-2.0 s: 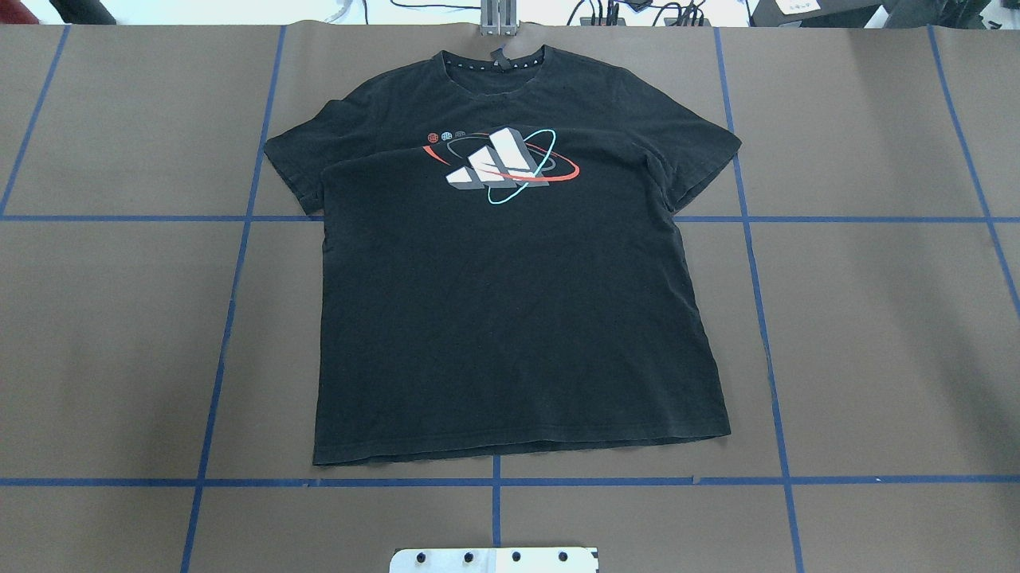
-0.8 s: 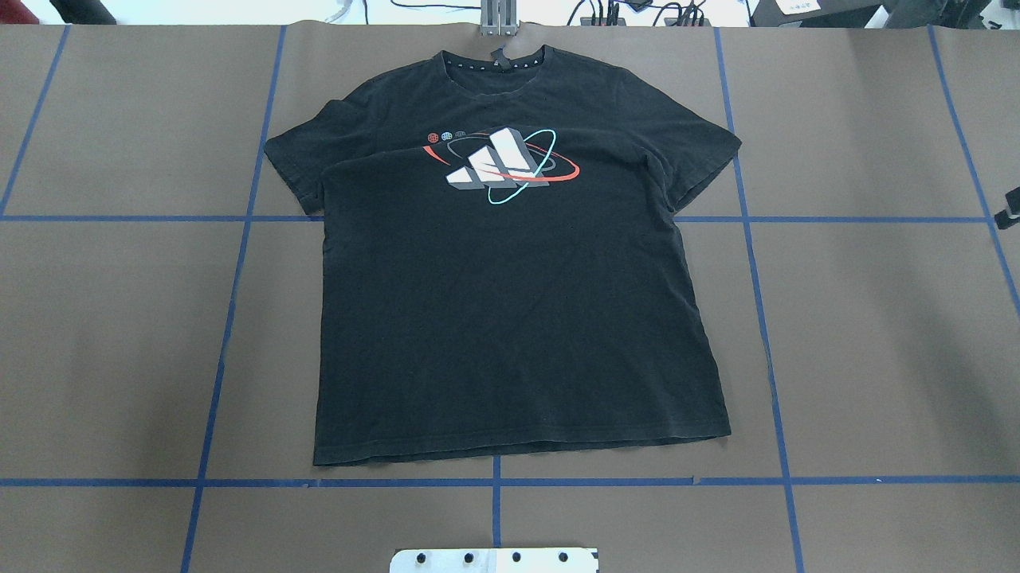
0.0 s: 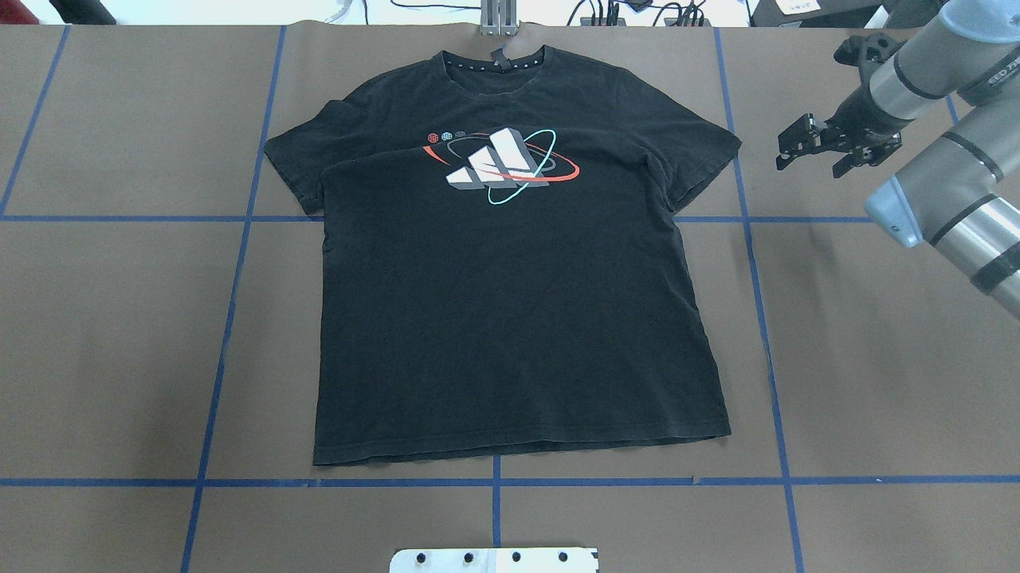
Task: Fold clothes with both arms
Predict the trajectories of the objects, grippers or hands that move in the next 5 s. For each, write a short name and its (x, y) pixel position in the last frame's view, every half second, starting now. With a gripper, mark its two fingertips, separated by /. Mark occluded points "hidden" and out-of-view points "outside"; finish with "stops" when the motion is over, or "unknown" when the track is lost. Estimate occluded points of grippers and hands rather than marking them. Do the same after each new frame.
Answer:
robot's right gripper: (778, 167)/(829, 174) (738, 164)/(784, 165) (728, 152)/(770, 150) (724, 144)/(761, 141) (721, 140)/(754, 137) (724, 141)/(753, 138) (732, 139)/(737, 138) (683, 126)/(683, 126) (614, 124)/(615, 124) (587, 121)/(587, 121) (568, 131)/(587, 135)

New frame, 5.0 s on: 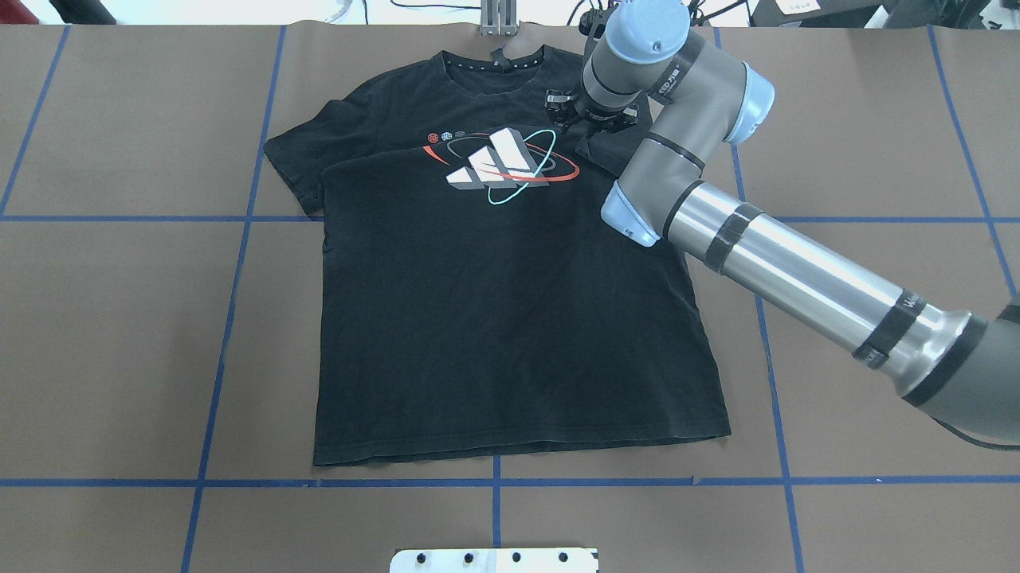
robot's left gripper: outside (81, 123)/(130, 130) (184, 122)/(229, 127) (231, 128)/(266, 129) (253, 133)/(277, 134) (258, 142)/(280, 144) (261, 148)/(281, 149) (267, 152)/(276, 153) (266, 146)/(266, 146) (262, 127)/(262, 127) (275, 101)/(275, 101)
robot's right gripper: (567, 131)/(589, 135) (599, 149)/(652, 160) (678, 167)/(730, 181) (714, 186)/(766, 201) (725, 193)/(777, 208) stops

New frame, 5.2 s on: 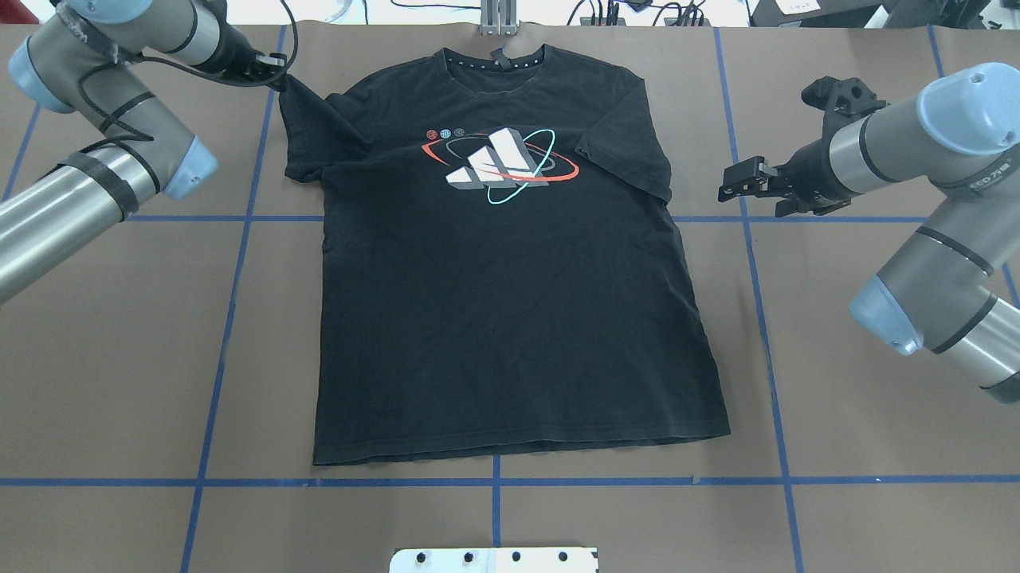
robot's left gripper: (283, 90)/(284, 90) (331, 98)/(331, 98) (380, 106)/(380, 106) (406, 102)/(406, 102) (422, 107)/(423, 107) (403, 123)/(438, 110) (371, 152)/(419, 135) (349, 182)/(396, 166) stops
robot's right gripper: (722, 197)/(774, 211) (719, 196)/(772, 209) (721, 197)/(774, 211) (721, 199)/(773, 213) (720, 203)/(772, 216) (696, 193)/(747, 213) (654, 241)/(704, 274) (656, 329)/(707, 369) (685, 395)/(734, 432) (704, 407)/(746, 438) (702, 417)/(742, 446)

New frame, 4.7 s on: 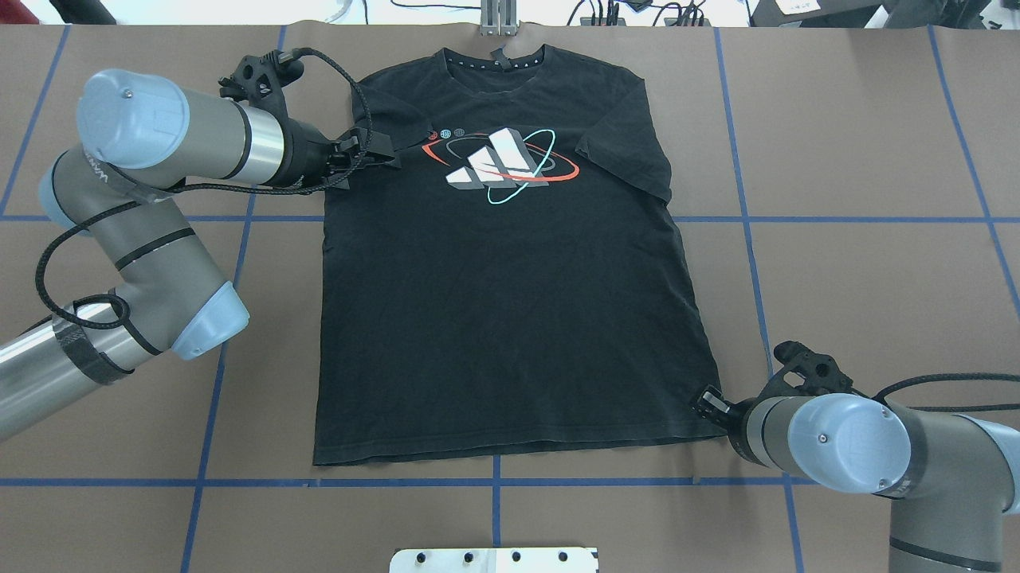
black printed T-shirt: (510, 261) (510, 261) (510, 261) (510, 261) (511, 263) (518, 281) (523, 298) stops
robot's left gripper: (350, 182)/(398, 164) (349, 183)/(397, 165) (343, 186)/(391, 167) (338, 189)/(386, 171) (320, 201)/(369, 177) (295, 285)/(344, 257) (273, 393)/(321, 366) (290, 438)/(327, 418) (293, 464)/(327, 446) (294, 475)/(326, 459) (295, 483)/(326, 468)
robot's right gripper: (703, 411)/(744, 441) (704, 421)/(742, 449) (711, 426)/(735, 444) (722, 434)/(723, 435) (730, 445)/(730, 445) (733, 500)/(734, 500) (741, 515)/(742, 515) stops

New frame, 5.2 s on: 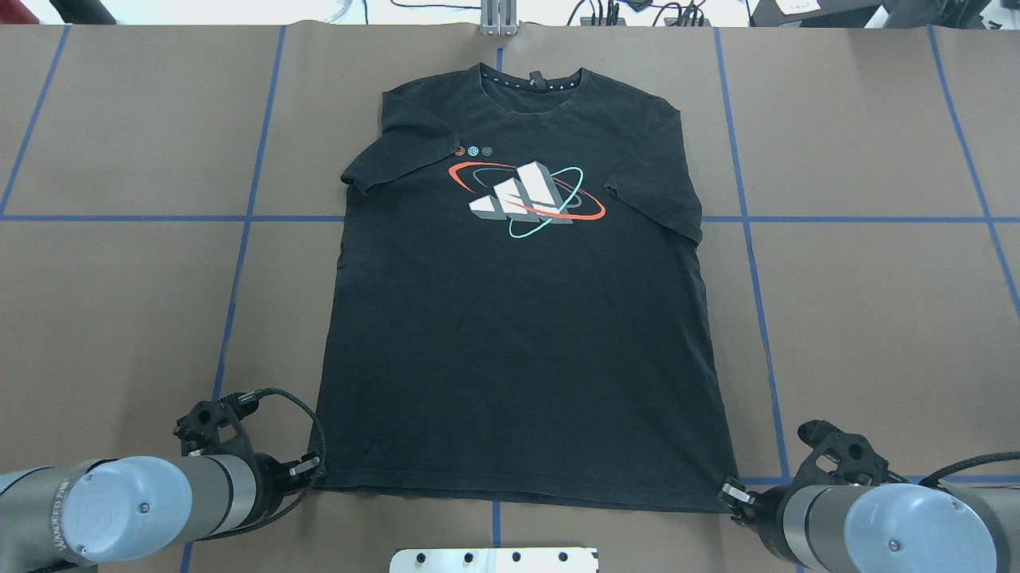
black printed T-shirt: (523, 298) (523, 298) (523, 301) (524, 313) (523, 326) (521, 305) (520, 248) (512, 223) (511, 211) (512, 204) (511, 200)
robot's left gripper: (296, 485)/(326, 471) (302, 488)/(323, 478) (309, 481)/(310, 481) (302, 494)/(303, 494) (302, 531)/(303, 530) (319, 443)/(320, 443) (316, 276)/(317, 276) (283, 197)/(284, 196) (297, 155)/(298, 155) (319, 141)/(320, 140) (312, 138)/(313, 138)
robot's right gripper: (739, 516)/(739, 516) (738, 516)/(739, 516) (739, 515)/(740, 516) (748, 525)/(748, 525) (755, 542)/(755, 543) (730, 444)/(730, 444) (707, 307)/(707, 308) (739, 226)/(740, 226) (718, 160)/(718, 160) (700, 140)/(700, 140) (692, 130)/(692, 130)

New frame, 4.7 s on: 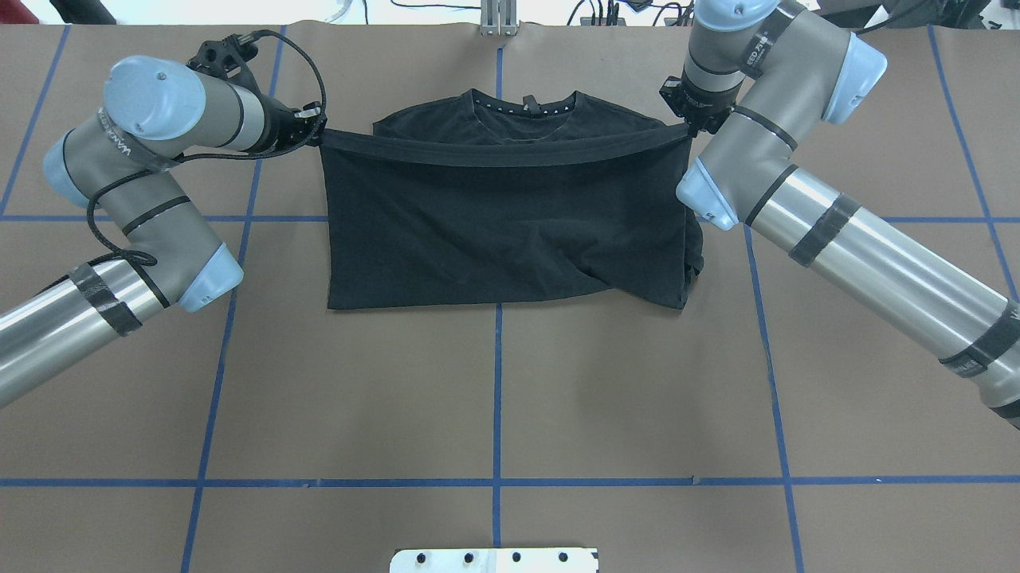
robot's left gripper: (317, 141)/(318, 140) (312, 136)/(313, 136) (315, 129)/(318, 127) (297, 115)/(315, 104) (298, 108)/(319, 96) (298, 107)/(320, 94) (299, 106)/(320, 93) (296, 108)/(318, 96) (293, 111)/(315, 98) stops
robot's right gripper: (695, 133)/(695, 133) (691, 133)/(691, 133) (685, 129)/(686, 129) (655, 113)/(689, 131) (666, 173)/(702, 199) (670, 238)/(705, 276) (663, 276)/(697, 312) (662, 287)/(687, 313) (673, 299)/(673, 299) (674, 298)/(674, 298) (674, 295)/(682, 303)

